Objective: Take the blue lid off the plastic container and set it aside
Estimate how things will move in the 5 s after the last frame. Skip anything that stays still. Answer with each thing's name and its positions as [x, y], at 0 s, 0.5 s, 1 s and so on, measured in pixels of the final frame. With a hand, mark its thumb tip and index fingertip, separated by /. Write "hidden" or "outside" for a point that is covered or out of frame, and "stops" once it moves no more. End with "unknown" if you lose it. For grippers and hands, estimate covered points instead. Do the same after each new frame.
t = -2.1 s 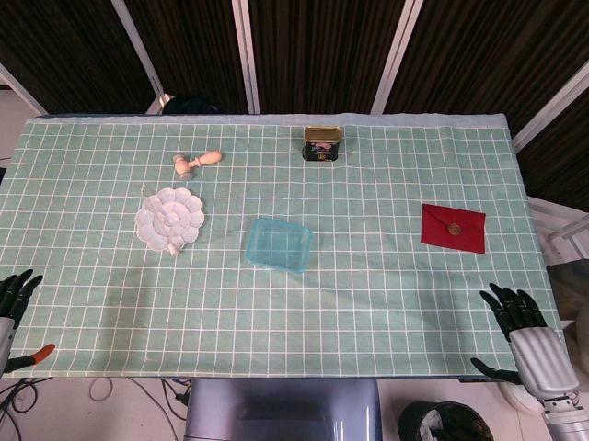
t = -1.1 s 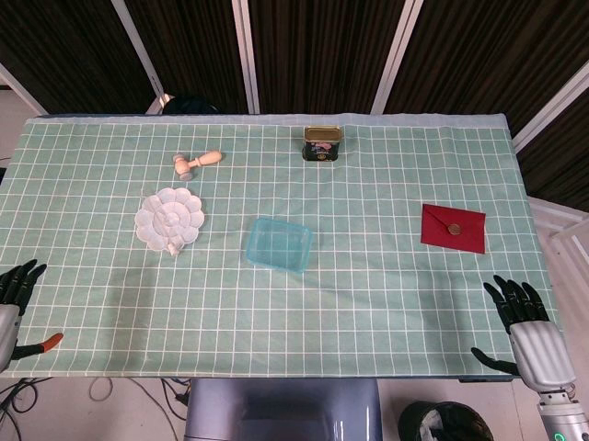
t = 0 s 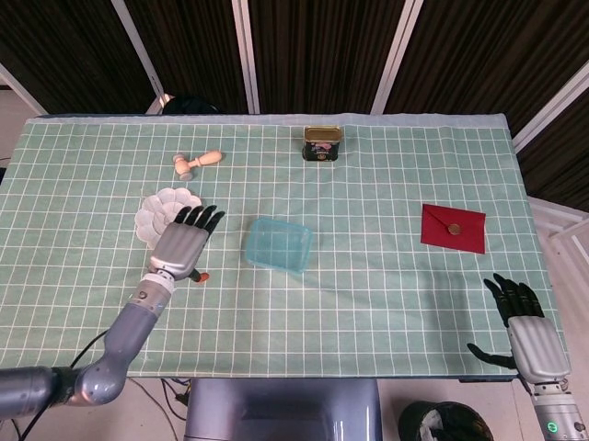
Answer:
blue plastic lid: [279, 244] [279, 244] [280, 245] [286, 251] [304, 266] [311, 280] [313, 284] [314, 289] stops
clear plastic container: [279, 247] [279, 247] [280, 248] [286, 254] [304, 268] [310, 282] [312, 286] [313, 291] stops
left robot hand: [208, 276]/[225, 212] [241, 271]/[259, 212] [260, 271]/[279, 215] [276, 278]/[298, 224] [286, 289]/[318, 241] [291, 302]/[327, 255] [292, 304]/[330, 259] [294, 309]/[331, 264] stops
right robot hand: [467, 345]/[484, 279] [468, 345]/[486, 279] [468, 345]/[487, 280] [468, 344]/[486, 280] [463, 344]/[481, 278] [396, 337]/[402, 272] [345, 337]/[351, 273] [325, 333]/[334, 271] [320, 327]/[331, 264] [319, 323]/[331, 259] [320, 320]/[334, 256]

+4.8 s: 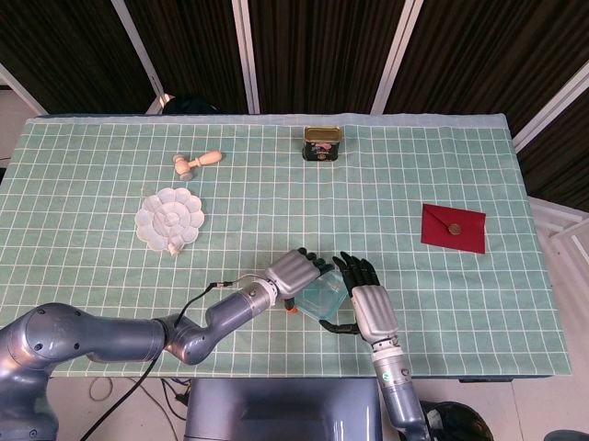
blue plastic lid: [316, 292] [316, 292] [316, 294] [318, 293] [319, 292] [322, 289] [327, 285] [332, 283] [346, 276] [365, 250] [388, 243]
clear plastic container: [315, 294] [315, 294] [315, 296] [316, 296] [317, 298] [316, 297] [316, 296] [315, 297] [308, 303] stops
left robot hand: [295, 311]/[333, 266] [296, 312]/[334, 268] [295, 315]/[331, 269] [295, 315]/[331, 269] [295, 319]/[335, 270] [295, 315]/[336, 267] [294, 311]/[336, 263] [294, 304]/[335, 254] [286, 297]/[326, 243] [273, 289]/[311, 233] [244, 286]/[276, 225]
right robot hand: [319, 321]/[333, 257] [320, 320]/[335, 255] [320, 323]/[332, 260] [322, 319]/[335, 254] [324, 311]/[340, 248] [328, 305]/[337, 274] [331, 298]/[335, 290] [328, 291]/[332, 283] [341, 266]/[347, 261] [367, 247]/[373, 236] [400, 248]/[418, 214]

